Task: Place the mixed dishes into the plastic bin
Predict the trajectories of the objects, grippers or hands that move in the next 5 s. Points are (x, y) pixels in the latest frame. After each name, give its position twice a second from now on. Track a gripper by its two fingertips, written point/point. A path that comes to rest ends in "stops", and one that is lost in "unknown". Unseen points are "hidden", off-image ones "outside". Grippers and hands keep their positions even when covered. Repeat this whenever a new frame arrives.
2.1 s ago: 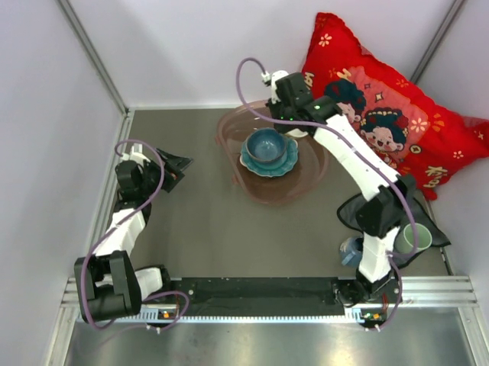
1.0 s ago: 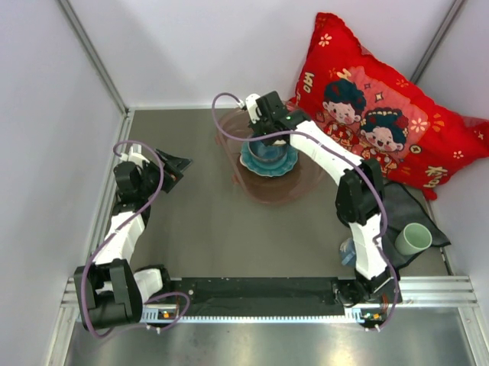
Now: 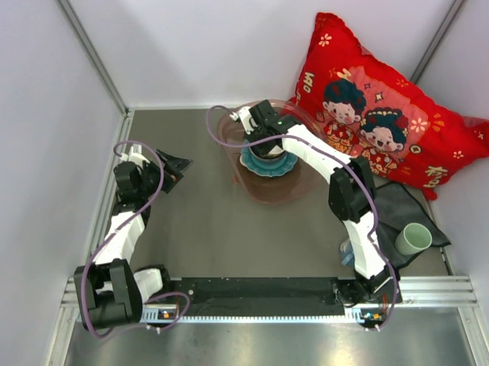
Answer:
robot's left gripper: (182, 174)/(191, 160) (182, 174)/(191, 161) (182, 175)/(191, 161) (181, 176)/(191, 163) (182, 177)/(192, 164) (186, 178)/(196, 166) (189, 180)/(199, 167) stops
robot's right gripper: (258, 152)/(259, 152) (256, 154)/(261, 150) (255, 145)/(262, 139) (292, 149)/(308, 148) (337, 202)/(357, 210) (362, 210)/(380, 225) (375, 207)/(391, 224) (390, 219)/(404, 237) (393, 215)/(406, 233) (403, 213)/(415, 233) (401, 214)/(411, 233)

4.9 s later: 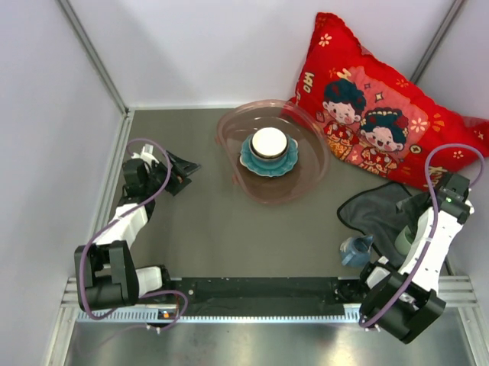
light green cup: (413, 239) (413, 239) (413, 239) (414, 230) (408, 176) (323, 116) (305, 139) (311, 159) (312, 162) stops
robot's right gripper: (400, 214)/(410, 234) (402, 217)/(411, 236) (402, 221)/(409, 235) (409, 226)/(409, 227) (409, 161)/(409, 162) (305, 110)/(306, 110) (298, 143)/(298, 143) (299, 159)/(300, 158) (301, 161)/(302, 161) (298, 161)/(298, 160) (295, 163)/(298, 163)

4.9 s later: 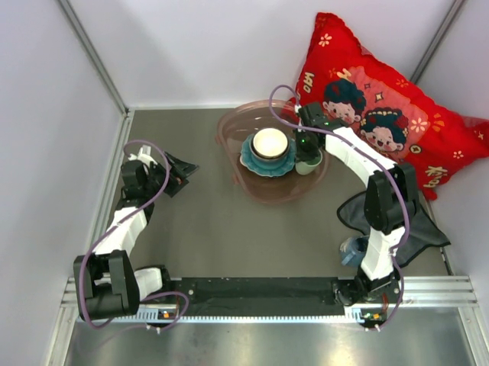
light green cup: (308, 162) (307, 162) (307, 162) (304, 163) (307, 162) (312, 160) (312, 157) (312, 153) (311, 150) (308, 157) (305, 165)
robot's right gripper: (296, 161)/(298, 161) (295, 166)/(301, 166) (298, 162)/(308, 162) (299, 157)/(310, 157) (304, 156)/(316, 156) (316, 151)/(328, 151) (316, 151)/(328, 152) (319, 145)/(331, 146) (324, 147)/(337, 148) (329, 140)/(342, 142) (327, 154)/(340, 155)

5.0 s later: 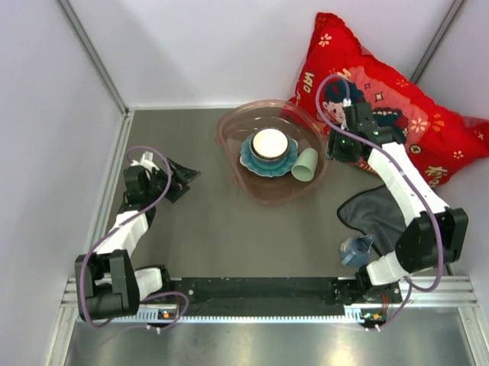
robot's right gripper: (326, 157)/(339, 159) (326, 179)/(341, 182) (347, 212)/(361, 220) (346, 233)/(358, 240) (344, 233)/(354, 241) (346, 234)/(358, 244) (342, 237)/(355, 246) (339, 242)/(352, 249) (343, 232)/(358, 239) (355, 230)/(368, 237) (353, 244)/(365, 249)

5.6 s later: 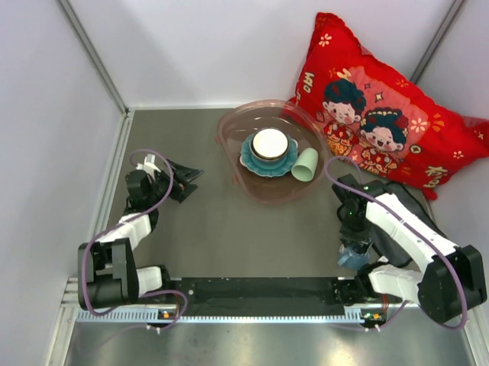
blue patterned mug: (355, 254) (353, 251) (348, 243) (340, 235) (327, 229) (314, 223) stops
robot's right gripper: (348, 246)/(352, 248) (345, 243)/(348, 244) (341, 232)/(342, 233) (331, 223)/(333, 223) (312, 215)/(313, 215) (303, 217)/(307, 217) (303, 196)/(312, 196) (300, 226)/(311, 227) (302, 224)/(314, 227) (307, 225)/(318, 228) (311, 226)/(314, 227)

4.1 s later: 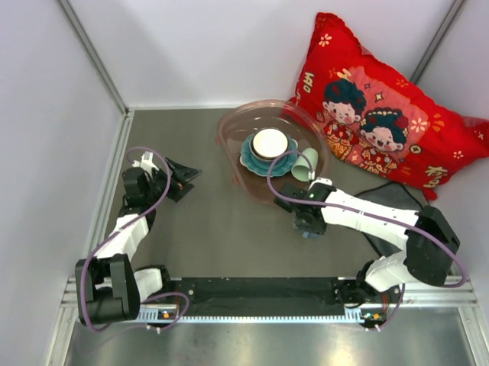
blue patterned mug: (313, 222) (313, 221) (314, 222) (322, 205) (300, 178) (278, 162) (266, 163) (264, 172) (265, 181) (265, 185) (265, 186)
robot's right gripper: (304, 226)/(317, 229) (308, 225)/(317, 228) (312, 227)/(316, 228) (327, 213)/(331, 214) (303, 186)/(306, 184) (286, 169)/(289, 167) (273, 169)/(275, 167) (274, 173)/(276, 170) (275, 183)/(277, 180) (273, 188)/(275, 186) (271, 190)/(274, 185)

